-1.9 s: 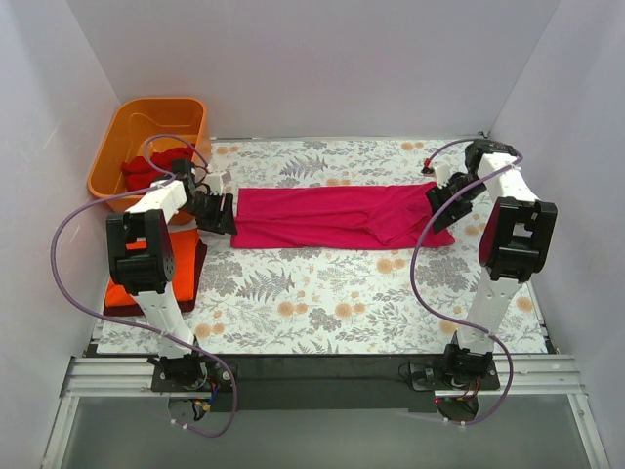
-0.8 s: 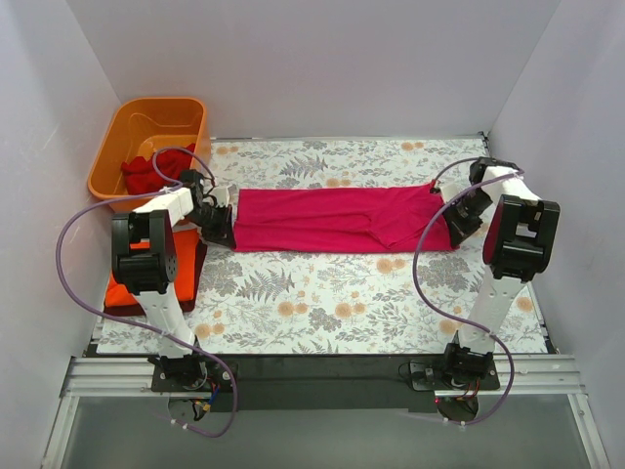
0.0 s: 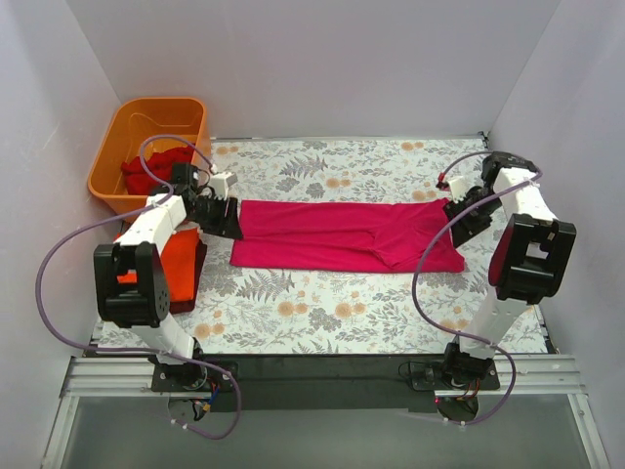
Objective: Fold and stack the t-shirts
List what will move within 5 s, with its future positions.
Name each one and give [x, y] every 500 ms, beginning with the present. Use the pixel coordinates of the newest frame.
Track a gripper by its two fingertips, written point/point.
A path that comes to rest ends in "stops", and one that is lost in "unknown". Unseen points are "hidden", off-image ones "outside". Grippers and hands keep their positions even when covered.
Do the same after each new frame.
robot's left gripper: [234, 236]/[244, 238] [337, 249]/[347, 261] [368, 267]/[379, 279] [378, 265]/[392, 273] [386, 261]/[393, 265] [386, 254]/[390, 262] [392, 248]/[392, 261] [395, 253]/[394, 264] [393, 261]/[391, 271] [394, 264]/[394, 266] [385, 244]/[385, 246]
robot's right gripper: [455, 247]/[462, 242] [437, 245]/[444, 243] [432, 246]/[439, 245] [431, 245]/[437, 245] [431, 241]/[431, 241] [430, 238]/[430, 238] [429, 238]/[429, 238] [428, 239]/[428, 239] [428, 239]/[428, 239] [427, 238]/[427, 238] [424, 221]/[424, 221]

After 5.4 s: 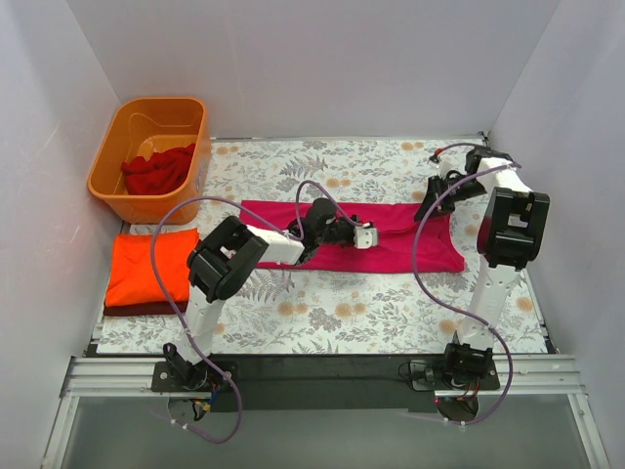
magenta t-shirt: [348, 236] [348, 236] [348, 236] [348, 236] [348, 236] [347, 236] [347, 233] [347, 227] [347, 226] [343, 245] [340, 259]
robot's left gripper: [374, 229]/[374, 231] [370, 219]/[371, 221] [366, 231]/[367, 233] [364, 229]/[365, 237] [333, 200]/[338, 208] [276, 248]/[281, 253] [259, 256]/[264, 261] [281, 259]/[286, 264] [272, 246]/[279, 253] [275, 295]/[281, 304] [299, 270]/[306, 279]
robot's right gripper: [414, 219]/[414, 219] [410, 213]/[410, 213] [410, 230]/[410, 230] [416, 237]/[417, 237] [433, 230]/[436, 229] [446, 261]/[448, 260] [454, 245]/[455, 244] [454, 199]/[455, 198] [451, 175]/[453, 174] [441, 195]/[443, 194] [404, 202]/[404, 202]

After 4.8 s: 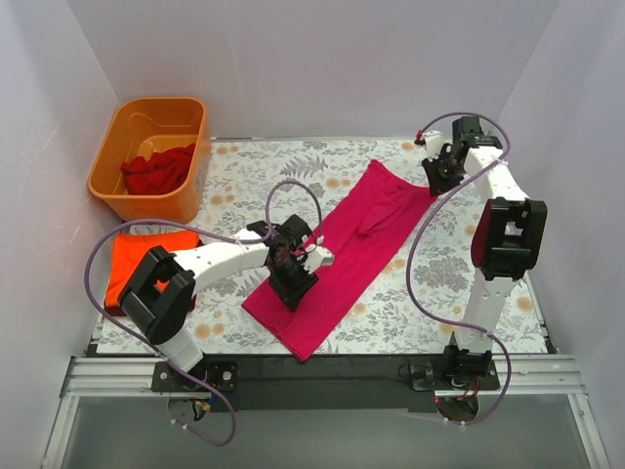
magenta t-shirt: [340, 259] [340, 259] [336, 251] [328, 242] [335, 245] [340, 248] [339, 248] [337, 245] [332, 231] [334, 226] [334, 226]
robot's left gripper: [288, 302]/[295, 311] [289, 252]/[298, 259] [285, 263]/[292, 270] [295, 283]/[300, 291] [316, 305]/[320, 313] [320, 266]/[326, 271] [309, 224]/[313, 224] [308, 211]/[312, 211] [306, 198]/[310, 198] [299, 190]/[311, 191] [279, 147]/[299, 174]
robot's right gripper: [430, 195]/[432, 194] [399, 211]/[399, 211] [380, 181]/[380, 181] [353, 161]/[353, 161] [370, 144]/[370, 144] [374, 182]/[374, 182] [359, 201]/[359, 201] [358, 201]/[358, 201] [356, 187]/[356, 187] [349, 171]/[364, 159] [364, 155]/[383, 123]

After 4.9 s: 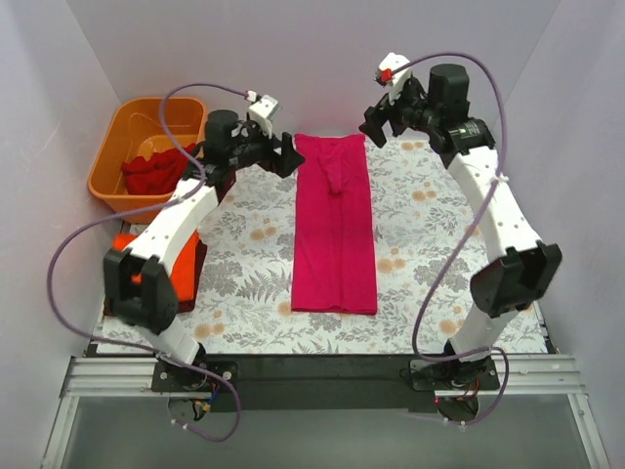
robot's left gripper: [284, 144]/[305, 159] [298, 262]/[302, 296] [303, 296]/[303, 317] [304, 300]/[304, 312] [305, 300]/[304, 311] [305, 301]/[305, 312] [307, 305]/[306, 312] [312, 312]/[311, 314] [311, 316]/[311, 318] [309, 273]/[309, 275] [309, 231]/[310, 233]
robot's right gripper: [359, 127]/[382, 100] [361, 275]/[364, 240] [365, 313]/[362, 297] [363, 312]/[361, 298] [361, 312]/[359, 297] [363, 318]/[361, 305] [358, 306]/[358, 303] [363, 307]/[363, 307] [364, 310]/[364, 310] [359, 256]/[359, 256] [357, 224]/[357, 224]

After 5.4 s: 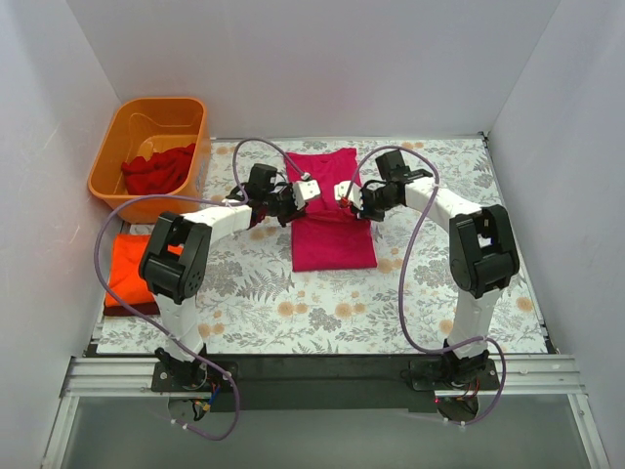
magenta t-shirt: [329, 210] [329, 209] [328, 208] [328, 208] [328, 208] [328, 208] [328, 208] [328, 208] [327, 209] [326, 206] [326, 239]
robot's left gripper: [306, 213]/[307, 215] [305, 212]/[306, 214] [296, 202]/[301, 212] [303, 247]/[306, 258] [300, 262]/[302, 274] [299, 265]/[300, 271] [299, 264]/[300, 272] [300, 265]/[300, 267] [300, 266]/[300, 268] [296, 251]/[296, 252] [302, 279]/[302, 281]
robot's right gripper: [356, 218]/[356, 218] [357, 215]/[357, 211] [363, 198]/[364, 190] [358, 260]/[357, 251] [365, 273]/[363, 263] [366, 264]/[365, 255] [366, 269]/[364, 258] [367, 268]/[365, 258] [367, 262]/[367, 262] [367, 245]/[367, 245] [370, 279]/[370, 279]

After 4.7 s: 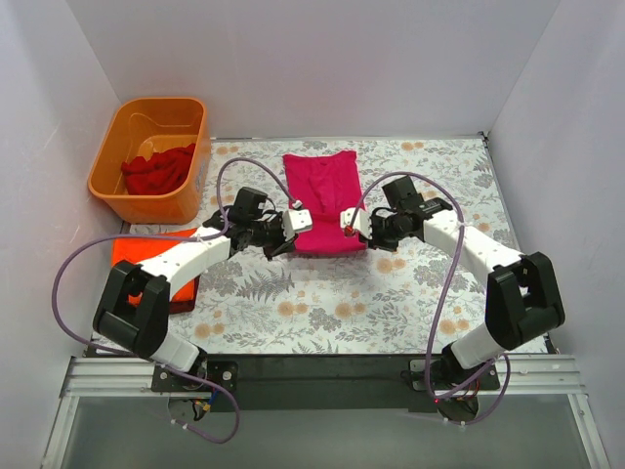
magenta t-shirt: [325, 204] [327, 256] [325, 265] [322, 260] [324, 249] [325, 246] stops
robot's left gripper: [295, 248]/[296, 250] [296, 292]/[296, 295] [285, 258]/[285, 260] [284, 230]/[284, 232] [288, 209]/[289, 211] [290, 208]/[290, 210] [288, 209]/[289, 211] [274, 198]/[281, 204] [305, 213]/[313, 209] [302, 217]/[308, 212] [319, 253]/[324, 250]
robot's right gripper: [369, 246]/[369, 246] [373, 293]/[373, 293] [369, 269]/[369, 269] [362, 241]/[362, 241] [364, 223]/[364, 223] [365, 218]/[365, 218] [362, 213]/[362, 213] [368, 199]/[369, 190] [344, 205]/[347, 202] [348, 214]/[352, 213] [331, 254]/[334, 253]

